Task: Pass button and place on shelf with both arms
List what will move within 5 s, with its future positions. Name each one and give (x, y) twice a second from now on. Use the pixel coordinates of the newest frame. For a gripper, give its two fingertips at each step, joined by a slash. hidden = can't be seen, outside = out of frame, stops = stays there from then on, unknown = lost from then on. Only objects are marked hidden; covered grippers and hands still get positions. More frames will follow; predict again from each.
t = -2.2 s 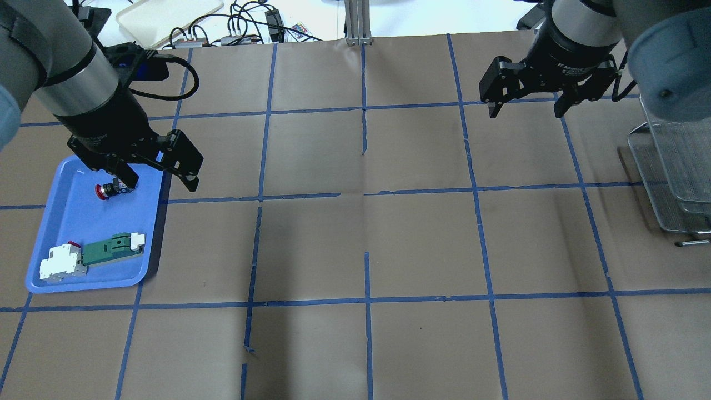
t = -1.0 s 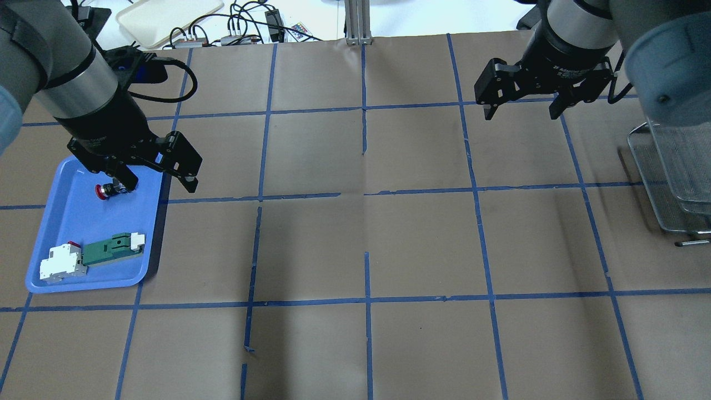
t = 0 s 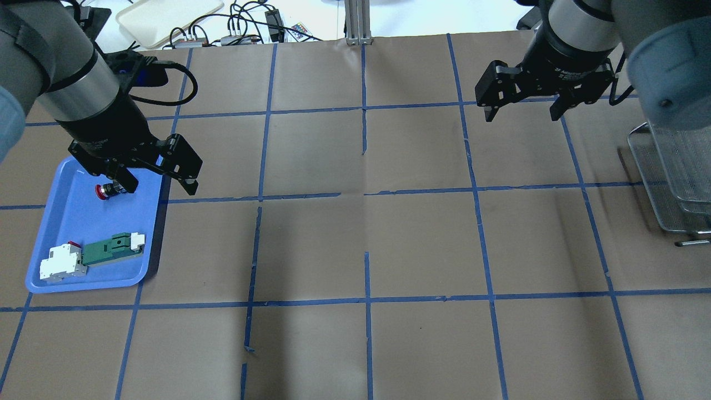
robot's left gripper: (138, 189)/(193, 191) (138, 188)/(193, 189) (65, 178)/(119, 160) (6, 186)/(49, 152) (1, 194)/(24, 153) (46, 192)/(53, 152) (83, 193)/(82, 157) (93, 203)/(92, 169) (98, 207)/(97, 174) (102, 209)/(101, 178) (107, 201)/(106, 187)

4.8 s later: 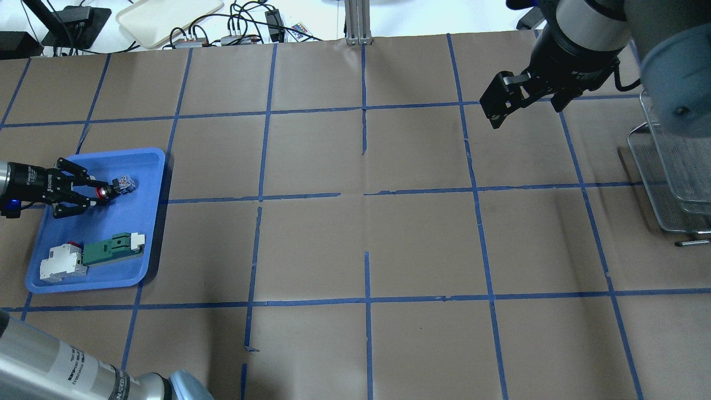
red push button: (116, 188) (108, 179) (144, 158) (205, 130) (275, 122) (334, 124) (376, 127) (398, 128) (408, 128) stops
robot's left gripper: (106, 204)/(105, 184) (101, 197)/(101, 182) (117, 168)/(119, 152) (185, 139)/(191, 121) (264, 134)/(271, 114) (319, 142)/(326, 121) (360, 147)/(366, 125) (384, 144)/(388, 123) (391, 147)/(395, 125) stops
robot's right gripper: (496, 122)/(554, 107) (497, 120)/(554, 102) (498, 119)/(549, 89) (499, 137)/(530, 90) (516, 172)/(520, 111) (495, 167)/(487, 112) (480, 146)/(466, 96) (449, 149)/(443, 101) (443, 154)/(437, 106) (439, 152)/(434, 104) (426, 151)/(422, 103)

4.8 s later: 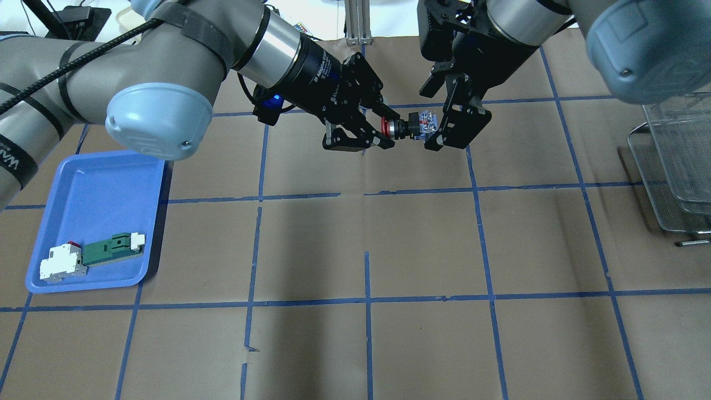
red push button: (410, 127) (410, 126) (411, 125) (419, 122) (427, 119) (439, 115) (546, 102) (674, 118) (695, 125) (700, 141) (705, 156)
robot's left gripper: (392, 146)/(397, 123) (393, 145)/(397, 122) (393, 144)/(397, 121) (393, 143)/(397, 120) (387, 147)/(394, 101) (327, 133)/(339, 81) (213, 136)/(236, 90) (129, 158)/(176, 126) (81, 159)/(144, 141) (92, 164)/(157, 155) (126, 165)/(185, 161)
robot's right gripper: (430, 148)/(426, 99) (423, 153)/(419, 106) (421, 143)/(418, 113) (420, 138)/(417, 116) (421, 138)/(418, 115) (451, 130)/(447, 107) (560, 115)/(553, 91) outside/(704, 104) outside outside outside

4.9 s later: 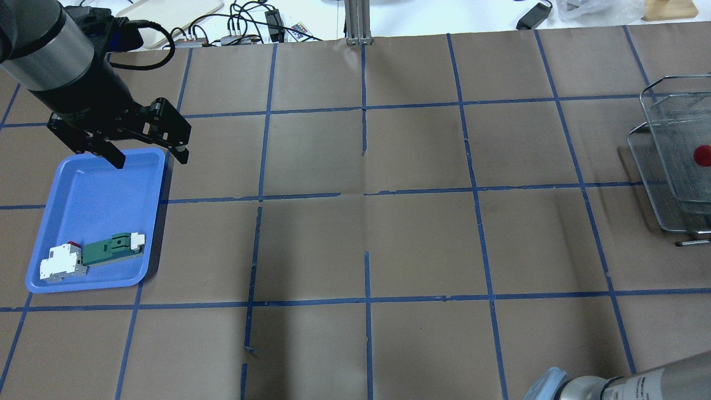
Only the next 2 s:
robot's left gripper: (126, 164)/(184, 160) (117, 175)/(176, 174) (118, 179)/(177, 179) stops
robot's right gripper: outside outside (576, 124)/(584, 78) (470, 130)/(507, 90) (493, 121)/(549, 108)

